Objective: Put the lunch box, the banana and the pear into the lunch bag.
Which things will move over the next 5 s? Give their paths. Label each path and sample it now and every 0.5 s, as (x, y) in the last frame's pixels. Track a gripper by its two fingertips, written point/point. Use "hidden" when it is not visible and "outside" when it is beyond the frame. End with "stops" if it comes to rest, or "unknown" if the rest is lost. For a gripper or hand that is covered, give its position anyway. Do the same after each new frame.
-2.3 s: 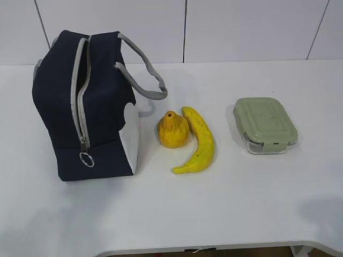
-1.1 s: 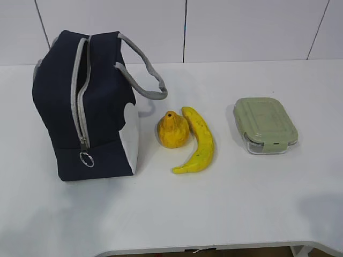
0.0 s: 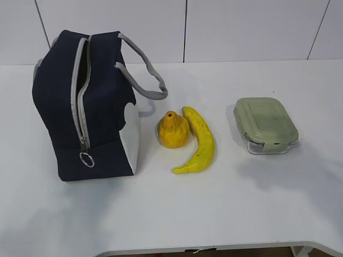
robot's right gripper: outside (299, 126)/(324, 126) (298, 92)/(317, 100) (301, 99)/(318, 110) (297, 100)/(312, 114) (292, 98)/(308, 109) (297, 99)/(313, 107) (297, 100)/(313, 108) (290, 97)/(310, 108) (294, 102)/(312, 110) (284, 113)/(300, 123)

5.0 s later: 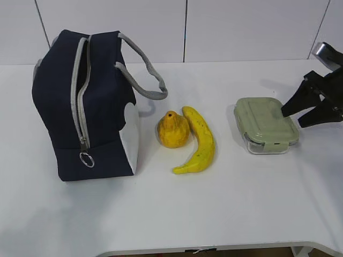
green-lidded lunch box: (266, 125) (266, 125) (266, 125) (266, 125) (266, 125) (266, 125) (265, 125) (263, 125) (261, 124) (259, 124) (258, 124)
robot's right gripper: (286, 114)/(302, 123) (293, 112)/(309, 122) (287, 104)/(302, 117) (285, 105)/(300, 119) (281, 113)/(295, 126) (277, 116)/(290, 129) (269, 115)/(282, 128) (268, 116)/(280, 129) (268, 115)/(278, 126) stops

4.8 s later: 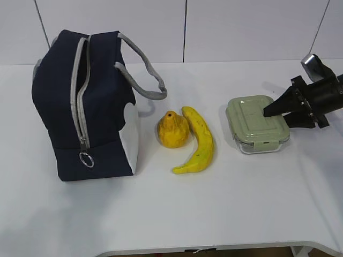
green-lidded lunch box: (258, 124) (258, 124) (257, 123) (258, 122) (260, 120) (245, 122) (243, 122) (244, 122) (244, 122) (239, 113) (230, 93)
robot's right gripper: (268, 116)/(277, 126) (268, 116)/(277, 126) (268, 116)/(277, 126) (270, 112)/(279, 123) (270, 111)/(280, 121) (255, 112)/(264, 121) (253, 112)/(263, 122) (253, 112)/(263, 122) (253, 112)/(263, 122) (254, 106)/(264, 116) (252, 85)/(262, 96)

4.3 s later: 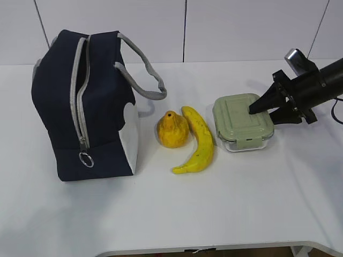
navy lunch bag: (87, 107) (87, 107) (87, 107) (88, 107) (88, 107) (89, 107) (86, 107) (82, 106) (76, 107) (69, 112) (63, 116)
green-lidded lunch box: (243, 122) (234, 102) (224, 82) (208, 65) (181, 52) (155, 39) (141, 40) (133, 47) (121, 63) (103, 94) (87, 119)
robot's left gripper: outside outside outside outside outside/(9, 73) (28, 73)/(43, 64) (50, 90)/(55, 87) (59, 83)/(60, 83) (56, 62)/(57, 62) (63, 64)/(64, 64) (66, 77)/(67, 76)
robot's right gripper: (253, 111)/(263, 121) (256, 92)/(266, 103) (242, 70)/(252, 82) (217, 49)/(226, 62) (188, 27)/(198, 43) (169, 20)/(179, 38) (149, 14)/(160, 34) (135, 3)/(145, 25) (147, 57)/(160, 70) (120, 72)/(133, 85) (96, 100)/(109, 111)

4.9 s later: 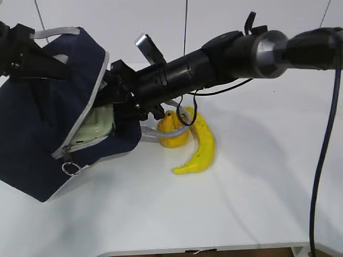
navy lunch bag: (63, 116) (63, 119) (62, 122) (62, 124) (62, 126) (62, 125) (63, 125) (64, 125) (66, 124) (69, 121) (66, 115)
green-lidded lunch box: (87, 119) (87, 123) (86, 126) (86, 128) (83, 129) (81, 129) (81, 130) (82, 130) (83, 128) (84, 126) (81, 123)
robot's left gripper: (67, 75)/(68, 75) (71, 93)/(71, 93) (72, 99)/(73, 99) (72, 99)/(73, 99) (71, 104)/(72, 104) (76, 101)/(76, 100) (81, 100)/(81, 100) (84, 98)/(84, 98) (87, 93)/(87, 93) (90, 83)/(90, 82) (79, 69)/(79, 69)
robot's right gripper: (96, 98)/(110, 110) (98, 110)/(111, 120) (100, 117)/(112, 127) (100, 116)/(113, 128) (96, 115)/(111, 128) (94, 117)/(108, 130) (108, 119)/(125, 125) (145, 108)/(164, 107) (180, 108)/(201, 104) (216, 104)/(238, 96) (215, 125)/(235, 117)

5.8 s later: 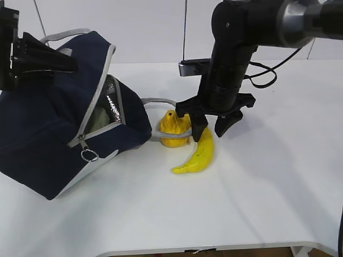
yellow banana: (202, 142) (202, 142) (204, 142) (205, 142) (202, 127) (198, 110) (194, 94) (167, 97) (137, 101) (124, 94) (120, 86)
robot's right gripper: (196, 137)/(217, 133) (194, 146)/(215, 142) (197, 147)/(217, 143) (200, 147)/(214, 143) (214, 130)/(228, 125) (232, 103)/(245, 95) (197, 96)/(213, 94) (153, 95)/(168, 98) (128, 104)/(143, 109) (118, 86)/(131, 91) (112, 81)/(125, 84)

